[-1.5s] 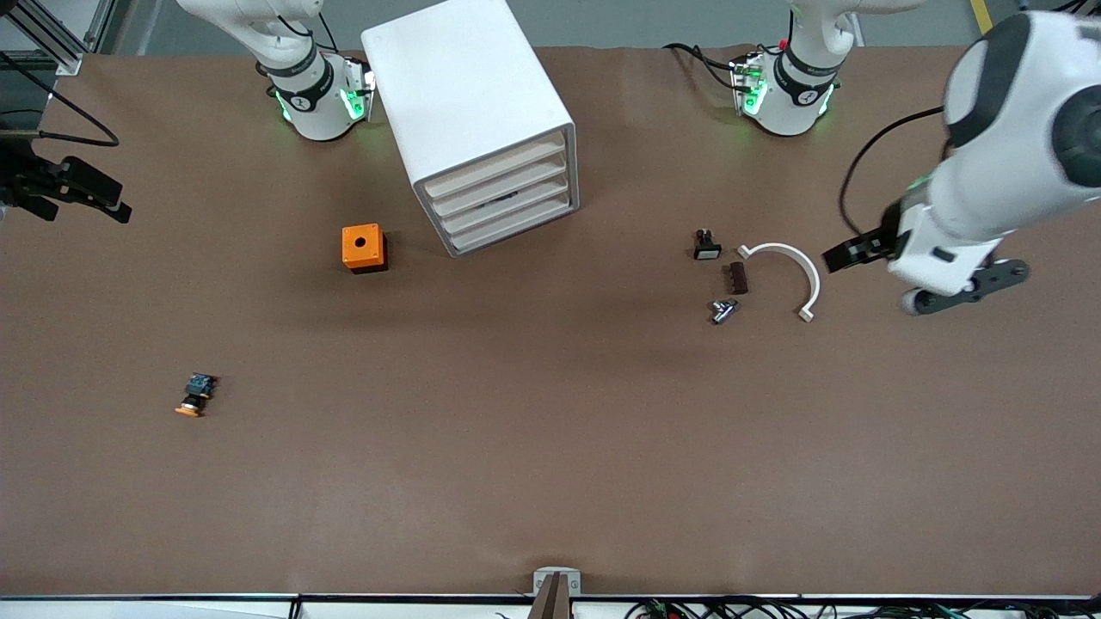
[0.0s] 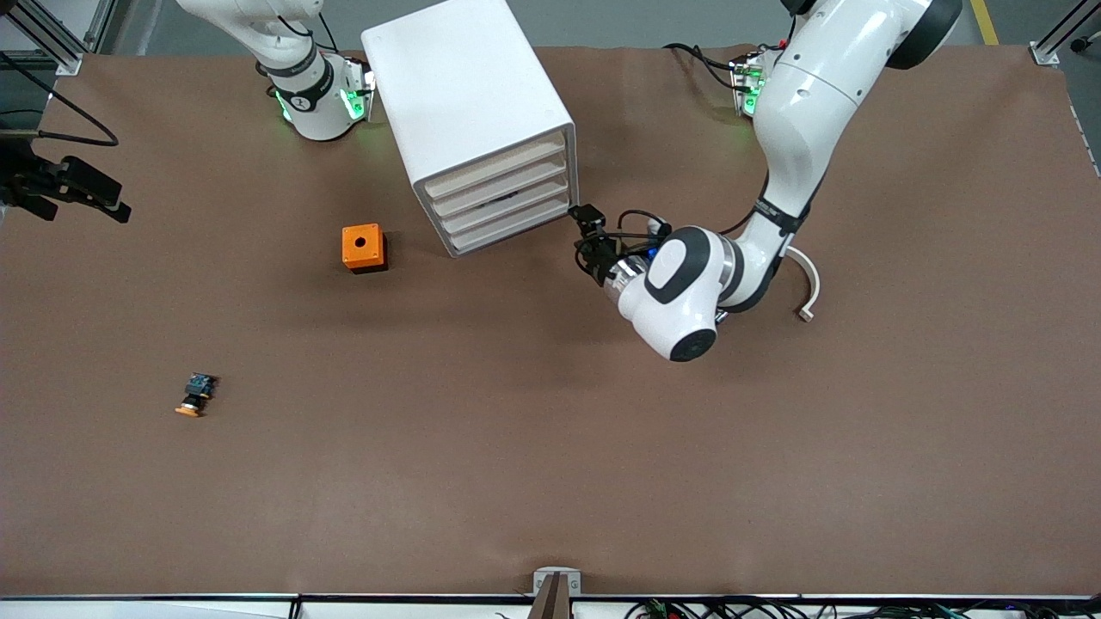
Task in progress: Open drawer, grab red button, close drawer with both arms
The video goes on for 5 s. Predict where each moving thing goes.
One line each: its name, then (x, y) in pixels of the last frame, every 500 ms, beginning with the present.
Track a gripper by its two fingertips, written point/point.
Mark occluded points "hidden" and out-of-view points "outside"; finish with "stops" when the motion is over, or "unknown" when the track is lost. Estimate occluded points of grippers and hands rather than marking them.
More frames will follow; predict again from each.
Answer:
white drawer: (470, 113) (470, 113) (470, 113) (479, 139) (500, 191) (511, 213) stops
red push button: hidden hidden hidden hidden (514, 220) (526, 242) (526, 242) (526, 242) (526, 242) (489, 260) (417, 295)
robot's left gripper: (576, 239)/(570, 208) (539, 201)/(532, 177) (525, 186)/(518, 167) (521, 184)/(519, 179) (559, 249)/(558, 243) (563, 271)/(560, 244) (608, 304)/(601, 261) (655, 326)/(652, 276) (656, 324)/(675, 274) (621, 316)/(657, 279) (577, 308)/(615, 280)
robot's right gripper: (58, 215)/(126, 217) (58, 215)/(125, 217) (65, 219)/(131, 221) (103, 263)/(163, 266) (149, 268)/(204, 288) (325, 242)/(368, 276) (454, 225)/(488, 260) (497, 218)/(527, 253) (511, 224)/(538, 260) (524, 239)/(536, 257) (477, 253)/(494, 270)

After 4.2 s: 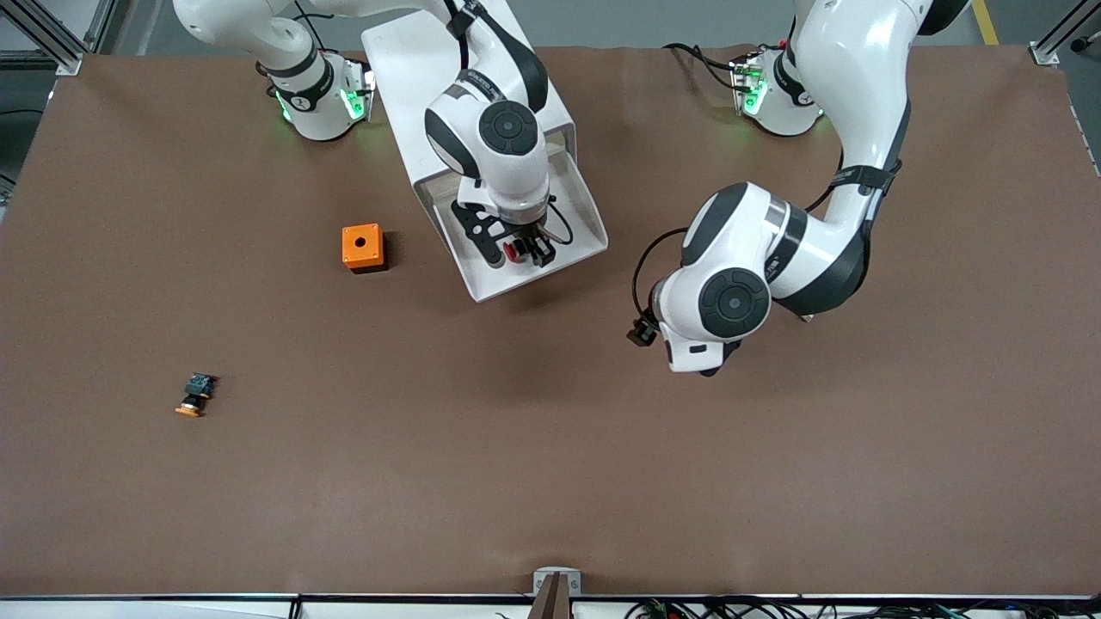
white drawer: (511, 213) (511, 213) (511, 213) (493, 175) (475, 128) (470, 113) stops
red push button: (526, 242) (455, 277) (383, 311) (287, 361) (244, 388) (244, 396) (250, 399) stops
robot's left gripper: (640, 322)/(671, 278) (595, 315)/(632, 281) (564, 292)/(604, 267) (534, 238)/(575, 215) (516, 192)/(556, 170) (516, 192)/(555, 169) (568, 253)/(607, 221) (676, 299)/(720, 262) (853, 315)/(904, 285) (933, 271)/(1003, 255) (930, 210)/(1005, 201)
robot's right gripper: (517, 232)/(537, 260) (521, 242)/(533, 259) (396, 293)/(417, 307) (267, 358)/(290, 366) (234, 387)/(255, 390) (236, 399)/(256, 401) (240, 398)/(263, 400) (214, 396)/(260, 399) (143, 346)/(196, 352) (78, 289)/(139, 290) (58, 270)/(125, 275)

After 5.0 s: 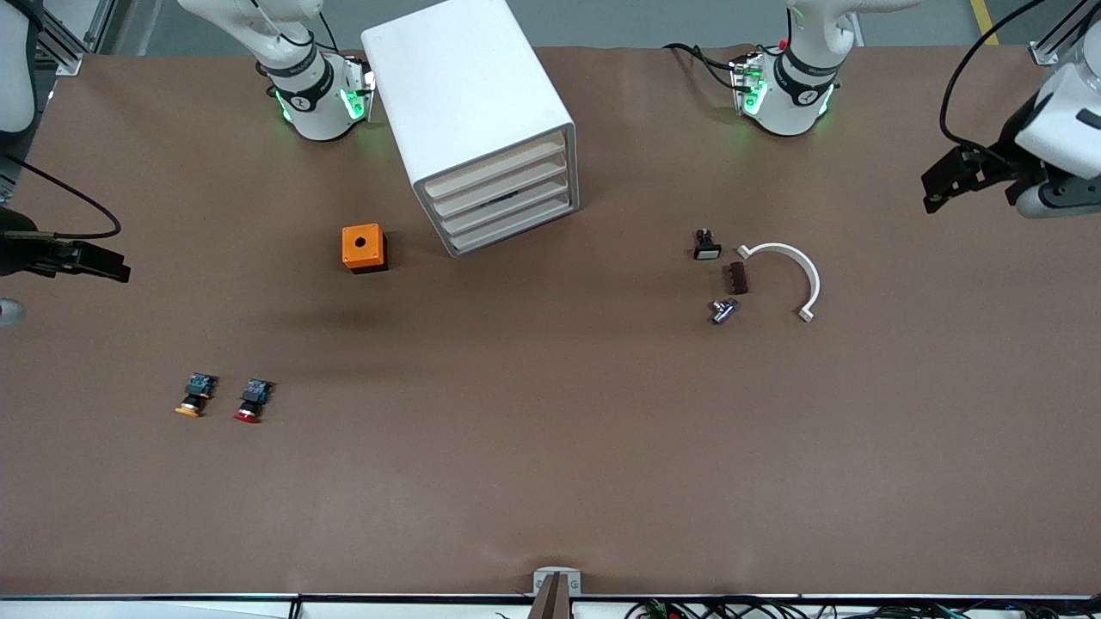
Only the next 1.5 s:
robot's left gripper: (929, 206)/(1004, 198) (918, 178)/(989, 172) (914, 180)/(984, 174) (921, 189)/(989, 181)
robot's right gripper: (58, 270)/(125, 275) (48, 272)/(113, 277) (34, 254)/(99, 259) (40, 237)/(103, 244)

